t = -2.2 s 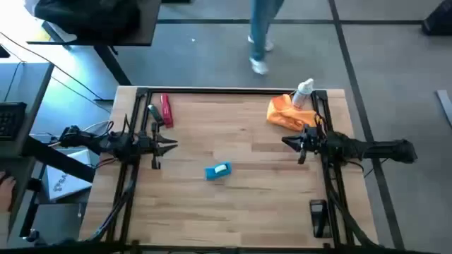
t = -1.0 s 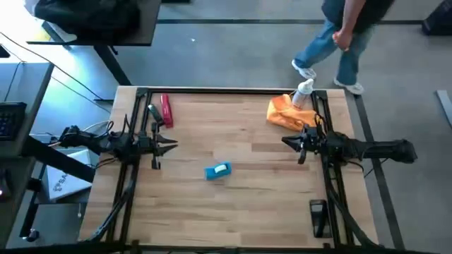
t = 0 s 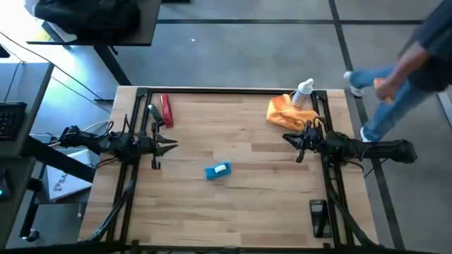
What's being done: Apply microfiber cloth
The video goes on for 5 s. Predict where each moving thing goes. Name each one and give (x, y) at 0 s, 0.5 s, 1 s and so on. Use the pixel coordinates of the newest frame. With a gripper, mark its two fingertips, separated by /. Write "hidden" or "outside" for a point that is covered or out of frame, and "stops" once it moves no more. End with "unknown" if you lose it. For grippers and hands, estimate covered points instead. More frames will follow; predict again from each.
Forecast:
black smartphone: (320, 218) (320, 218) (320, 218) (320, 218) (320, 218) (320, 218) (320, 218) (320, 218) (307, 210) (282, 190) (270, 173)
right gripper: (282, 135)/(282, 137) (284, 132)/(283, 134) (290, 120)/(290, 122) (278, 140)/(278, 142) (289, 161)/(286, 164) (300, 183)/(295, 187) (312, 203)/(305, 207) (320, 212)/(314, 216) (309, 207)/(304, 210) (285, 189)/(280, 191) (273, 171)/(269, 175)

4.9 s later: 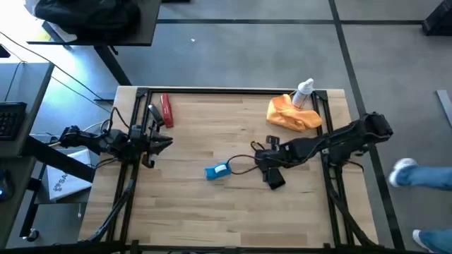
black smartphone: (270, 174) (270, 171) (271, 171) (271, 171) (271, 172) (271, 173) (270, 172) (269, 170) (269, 170) (273, 168) (279, 165)
left gripper: (173, 138)/(173, 142) (178, 136)/(178, 139) (194, 135)/(195, 138) (216, 140)/(216, 142) (243, 148)/(243, 150) (260, 149)/(259, 152) (266, 149)/(264, 154) (266, 150)/(264, 155) (266, 151)/(264, 155) (258, 152)/(256, 156) (247, 154)/(246, 157)
right gripper: (273, 171)/(268, 175) (273, 171)/(269, 174) (273, 172)/(270, 176) (273, 174)/(270, 178) (275, 180)/(272, 183) (278, 184)/(274, 187) (276, 181)/(273, 183) (274, 178)/(270, 180) (273, 175)/(270, 178) (278, 170)/(275, 173) (284, 164)/(282, 168)

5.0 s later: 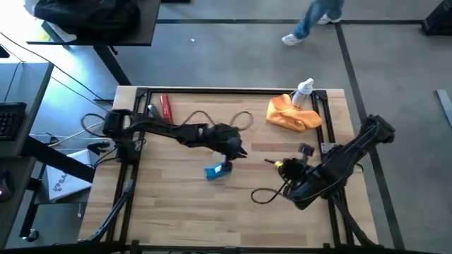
black smartphone: (279, 165) (266, 155) (253, 145) (232, 142) (212, 136) (210, 111) (211, 101) (209, 106) stops
left gripper: (247, 154)/(246, 157) (229, 146)/(227, 151) (210, 139)/(209, 145) (204, 138)/(203, 144) (200, 132)/(200, 140) (193, 109)/(196, 119) (193, 98)/(194, 106) (194, 101)/(191, 108) (193, 103)/(190, 110) (196, 105)/(195, 114) (196, 104)/(196, 113)
right gripper: (284, 164)/(282, 168) (271, 154)/(270, 158) (259, 145)/(258, 148) (241, 141)/(241, 145) (225, 135)/(225, 139) (224, 111)/(224, 115) (225, 101)/(225, 105) (223, 105)/(223, 109) stops

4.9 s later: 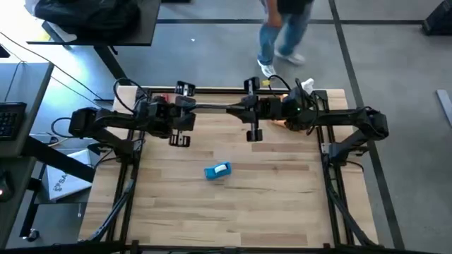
black smartphone: (211, 107) (211, 107) (210, 107) (204, 100) (204, 109) (204, 114) (204, 117) stops
left gripper: (196, 104)/(196, 114) (197, 104)/(196, 109) (197, 102)/(196, 107) (195, 93)/(192, 100) (208, 101)/(205, 107) (213, 105)/(209, 109) (214, 109)/(210, 113) (214, 111)/(211, 115) (214, 113)/(211, 117) (215, 115)/(211, 119) (214, 111)/(210, 116)
right gripper: (226, 107)/(226, 111) (226, 106)/(226, 111) (224, 101)/(224, 112) (251, 73)/(240, 86) (300, 83)/(290, 90) (308, 85)/(295, 87) (309, 91)/(295, 93) (309, 94)/(296, 97) (310, 96)/(297, 99) (311, 99)/(299, 102) (302, 102)/(297, 110)

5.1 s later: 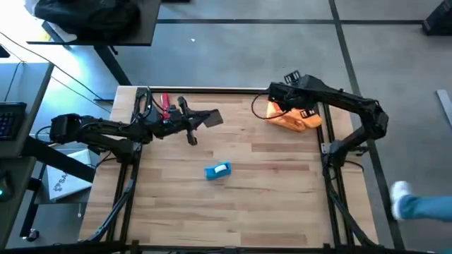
black smartphone: (203, 119) (201, 116) (200, 115) (201, 118) (201, 119) (201, 119) (201, 119) (201, 119) (201, 119) (201, 126) (201, 134)
spray can with white cap: hidden (265, 119) (262, 152) (271, 159) (277, 157) (277, 151) (274, 157) (274, 156) (276, 154) (282, 159) (288, 166)
left gripper: (213, 111)/(210, 115) (208, 107)/(206, 112) (206, 106)/(203, 111) (207, 109)/(204, 114) (208, 110)/(205, 115) (208, 111)/(205, 115) (208, 111)/(205, 115) (208, 111)/(205, 115) (208, 111)/(205, 115) (208, 118)/(206, 122) (208, 127)/(207, 132)
right gripper: (300, 103)/(297, 111) (282, 113)/(283, 123) (278, 141)/(282, 151) (282, 149)/(286, 158) (288, 149)/(292, 158) (286, 144)/(289, 153) (280, 149)/(284, 158) (277, 149)/(281, 158) (275, 147)/(279, 157) (281, 153)/(284, 163) (290, 161)/(290, 171)

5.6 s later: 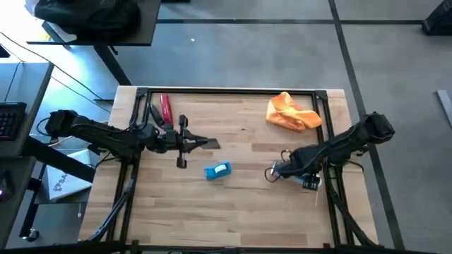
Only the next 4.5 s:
spray can with white cap: (295, 175) (281, 168) (274, 167) (271, 167) (265, 155) (262, 157) stops
right gripper: (299, 171)/(297, 181) (290, 163)/(288, 173) (285, 161)/(285, 170) (283, 160)/(285, 169) (282, 151)/(280, 161) (282, 149)/(282, 161) (281, 147)/(284, 160) (281, 145)/(283, 156) (283, 142)/(282, 154) (285, 140)/(280, 154)

